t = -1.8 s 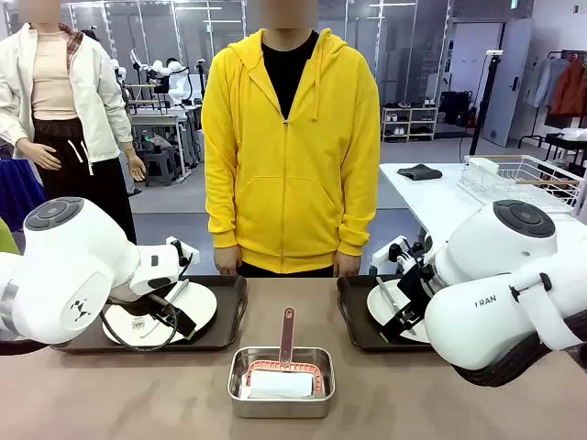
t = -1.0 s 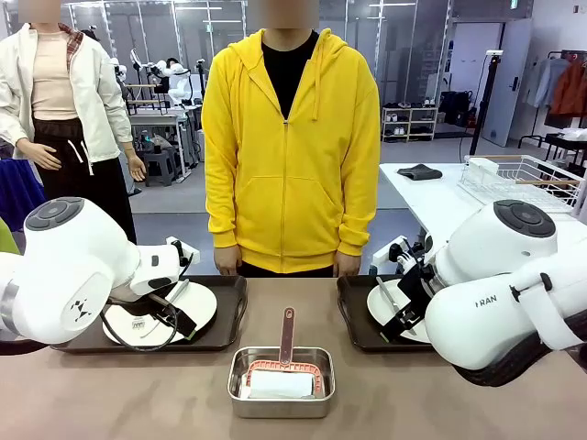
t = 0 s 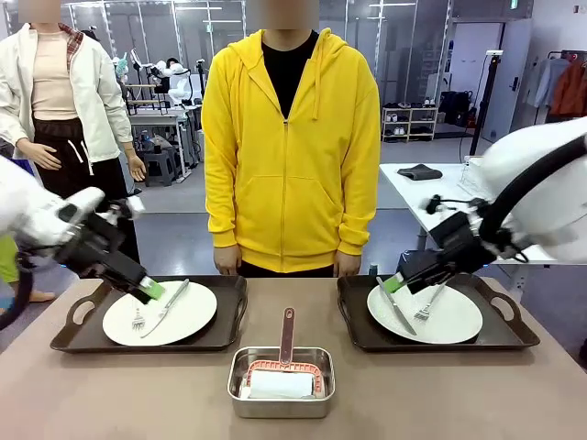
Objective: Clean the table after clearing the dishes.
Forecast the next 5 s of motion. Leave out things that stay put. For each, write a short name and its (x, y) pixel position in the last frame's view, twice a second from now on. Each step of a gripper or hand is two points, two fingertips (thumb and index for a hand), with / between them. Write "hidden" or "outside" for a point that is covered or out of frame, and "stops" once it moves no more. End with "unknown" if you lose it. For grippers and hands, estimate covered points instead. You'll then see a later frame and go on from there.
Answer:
dark brown tray: (435, 313) (435, 313) (435, 313) (435, 313) (435, 313) (424, 308) (397, 268) (381, 239) hidden hidden hidden
white plate: (425, 311) (425, 311) (425, 311) (425, 311) (425, 311) (415, 305) (391, 264) (376, 236) hidden hidden hidden
silver fork: (431, 301) (431, 301) (431, 301) (431, 301) (431, 301) (423, 296) (392, 257) (372, 229) hidden hidden hidden
silver table knife: (396, 306) (396, 306) (396, 306) (396, 306) (396, 306) (391, 302) (377, 267) (370, 242) hidden hidden hidden
hand on the left: (239, 267)/(233, 278) (238, 268)/(232, 278) (271, 264)/(268, 274) (304, 261)/(303, 271) (333, 273)/(331, 287) (341, 287)/(334, 309) (345, 254)/(344, 280) (349, 231)/(354, 259) outside outside outside
hand on the right: (336, 272)/(342, 280) (334, 272)/(340, 280) (375, 263)/(383, 272) (416, 253)/(426, 264) (462, 261)/(475, 274) (483, 274)/(494, 287) (423, 234)/(434, 245) (383, 206)/(394, 215) outside outside outside
robot's left gripper: (163, 298)/(153, 300) (65, 272)/(68, 297) outside outside stops
robot's right gripper: (409, 292)/(388, 289) (506, 298)/(504, 266) outside outside outside outside outside outside (556, 271)/(543, 240) (397, 252)/(374, 241) (327, 278)/(306, 286)

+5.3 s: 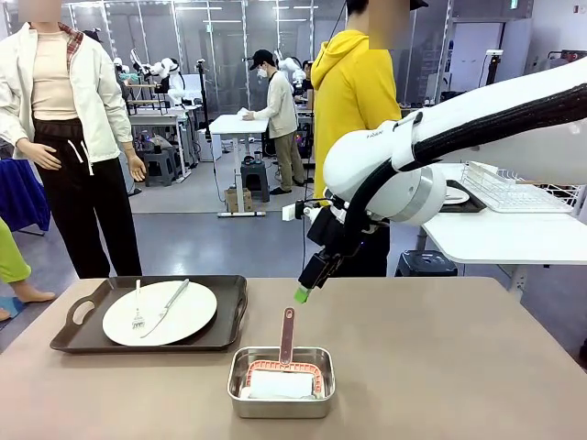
pink-handled lint roller: (283, 366) (283, 366) (283, 366) (283, 366) (283, 366) (283, 366) (283, 366) (285, 359) (288, 350) (313, 334) (354, 313)
silver fork: hidden hidden (433, 191) (433, 191) (444, 134) (478, 139) hidden hidden hidden hidden hidden
dark grey cloth: hidden hidden (449, 161) hidden (442, 137) hidden hidden hidden hidden hidden hidden
hand on the left: outside outside outside (418, 181)/(422, 188) (440, 132)/(445, 136) (480, 134)/(480, 140) (478, 145)/(480, 151) outside outside outside outside
robot's right gripper: (315, 288)/(298, 300) (316, 286)/(298, 297) (314, 285)/(299, 297) (300, 293)/(294, 299) (291, 317)/(287, 319) (290, 329)/(285, 328) (287, 342)/(284, 341) (287, 344)/(285, 343) (290, 335)/(289, 334) (299, 300)/(296, 300) (351, 271)/(343, 272)

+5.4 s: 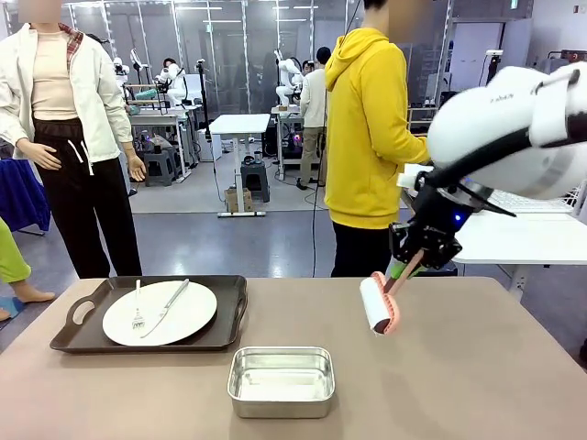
pink-handled lint roller: (387, 297) (386, 302) (391, 309) (405, 321) (420, 333) (451, 339) (493, 339) (535, 340) (538, 334) (537, 340) (533, 335)
white plate: (438, 194) (438, 194) (438, 194) (438, 194) (437, 194) (441, 189) (448, 180) (456, 172) (453, 170) (470, 156) (528, 140)
dark grey cloth: hidden hidden hidden hidden (428, 154) (433, 154) (441, 155) (449, 156) (446, 162) (441, 153) (420, 158)
hand on the left: outside outside outside outside (456, 194)/(453, 205) (455, 189)/(453, 199) (455, 179)/(453, 189) (454, 170)/(452, 179) (454, 165)/(451, 174) (474, 148)/(473, 158) (534, 122)/(535, 131)
robot's right gripper: (402, 278)/(392, 276) (400, 292)/(391, 289) (394, 300)/(384, 297) (386, 322)/(377, 319) (420, 322)/(411, 319) (482, 323)/(472, 320) (550, 322)/(538, 320) (554, 320)/(542, 318) (558, 311)/(546, 310) (557, 317)/(545, 316) (557, 316)/(545, 315)

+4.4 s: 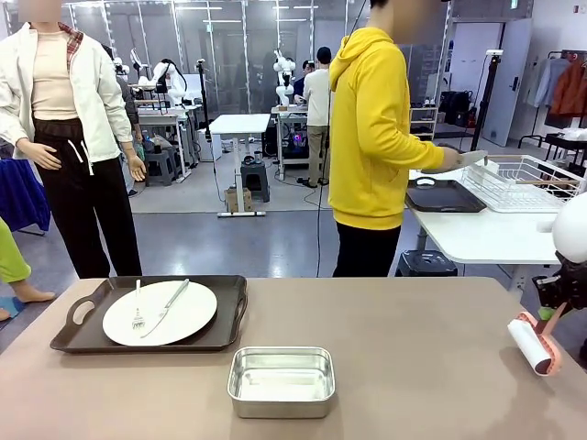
pink-handled lint roller: (537, 340) (537, 338) (517, 322) (414, 273) (369, 299) (324, 324) (279, 349) (282, 352) (282, 354) stops
white plate: (455, 161) (528, 134) (526, 165) hidden hidden hidden hidden hidden (540, 167) stops
dark grey cloth: (446, 152) (423, 158) (410, 158) (412, 158) hidden hidden hidden hidden hidden (417, 171) hidden
hand on the left: (460, 156)/(458, 166) (534, 117)/(534, 126) (537, 140)/(541, 148) outside outside outside (394, 218)/(385, 225) (391, 217)/(382, 225) outside (250, 252)/(246, 260) (230, 250)/(227, 258)
hand on the right: outside outside outside outside outside outside outside outside outside (352, 228)/(354, 237) (344, 244)/(343, 253)
robot's right gripper: (557, 318)/(545, 317) (557, 316)/(545, 315) (541, 303)/(530, 303) (435, 245)/(431, 250) (319, 272)/(318, 279) (293, 313)/(293, 320) (276, 324)/(276, 331) (281, 322)/(279, 335) (284, 304)/(281, 321) (296, 277)/(291, 300) (320, 261)/(311, 283)

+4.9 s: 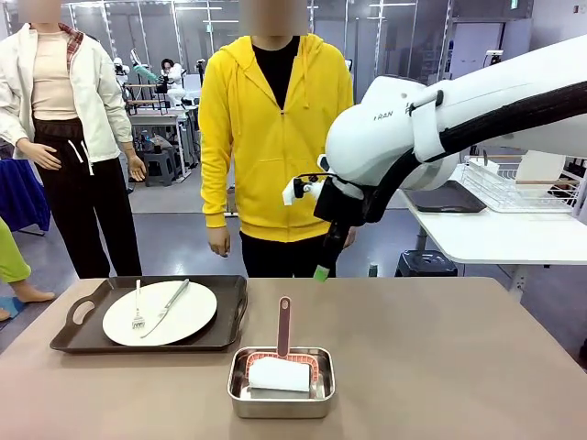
dark brown tray: (154, 313) (154, 313) (154, 313) (154, 313) (154, 313) (156, 312) (160, 310) (163, 307) (246, 267) (328, 228) (411, 188)
white plate: (160, 313) (160, 313) (160, 313) (160, 313) (160, 313) (162, 312) (165, 309) (168, 306) (249, 266) (329, 225) (410, 184)
silver table knife: (165, 309) (165, 309) (165, 309) (165, 309) (165, 309) (167, 307) (170, 304) (172, 302) (251, 262) (330, 223) (409, 183)
hand on the left: (228, 248)/(226, 257) (238, 254)/(235, 263) (253, 268)/(249, 278) (236, 269)/(230, 279) (218, 271)/(212, 281) (185, 273)/(177, 284) (142, 276)/(132, 289) (99, 280)/(86, 294) (211, 252)/(200, 266) (323, 225)/(314, 237) (435, 198)/(428, 209)
hand on the right: (347, 239)/(345, 248) (336, 265)/(338, 273) (352, 273)/(358, 281) (339, 274)/(345, 282) (325, 274)/(332, 282) (303, 273)/(310, 285) (276, 272)/(283, 289) (248, 271)/(255, 292) (293, 234)/(301, 247) (338, 197)/(347, 203) (382, 160)/(393, 158)
robot's left gripper: outside outside outside outside outside outside outside outside outside outside (127, 216)/(123, 219)
robot's right gripper: (326, 258)/(317, 280) (311, 266)/(302, 287) (311, 264)/(302, 286) (346, 252)/(337, 243) (519, 272)/(525, 234) outside outside stops

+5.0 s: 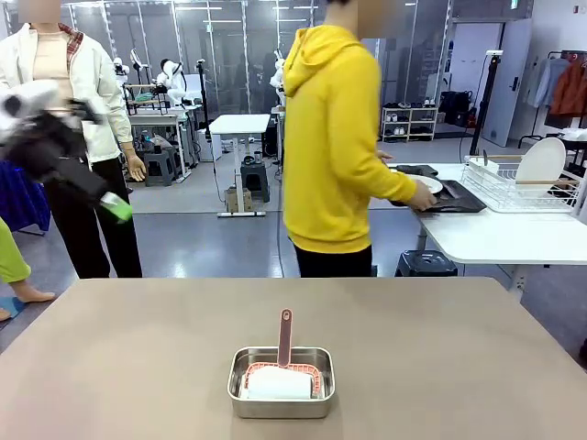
pink-handled lint roller: (283, 368) (283, 368) (283, 368) (283, 368) (283, 368) (283, 368) (282, 368) (282, 371) (286, 367) (261, 292) (224, 302)
dark brown tray: (411, 188) (426, 189) (440, 191) (446, 194) stops
white plate: (410, 184) (425, 187) (438, 190) (443, 192) stops
silver fork: hidden hidden (438, 192) (443, 193) (443, 193) (445, 184) (451, 146) (440, 137) (438, 136) (471, 123) (474, 137)
silver table knife: (409, 183) (423, 187) (436, 190) (441, 192) stops
dark grey cloth: (417, 171) (417, 171) (417, 171) (417, 171) hidden hidden (439, 141) (440, 139) (436, 141) hidden hidden
hand on the left: (435, 198)/(428, 209) (446, 201)/(441, 212) (457, 203)/(452, 213) (461, 199)/(457, 209) (451, 188)/(446, 195) (454, 182)/(449, 189) (449, 147)/(447, 155) (439, 138)/(437, 148) (434, 139)/(431, 148) (471, 125)/(473, 130) (472, 133)/(473, 140)
hand on the right: (382, 160)/(393, 158) outside outside outside outside outside (423, 133)/(431, 132) outside outside outside outside
robot's left gripper: (127, 216)/(123, 219) (229, 260)/(229, 242) (240, 266)/(241, 247) (260, 284)/(264, 265) (275, 304)/(279, 291) (282, 324)/(285, 316) (287, 346)/(289, 344) (283, 347)/(285, 346) (287, 341)/(287, 341) (263, 268)/(258, 269) (170, 288)/(163, 292)

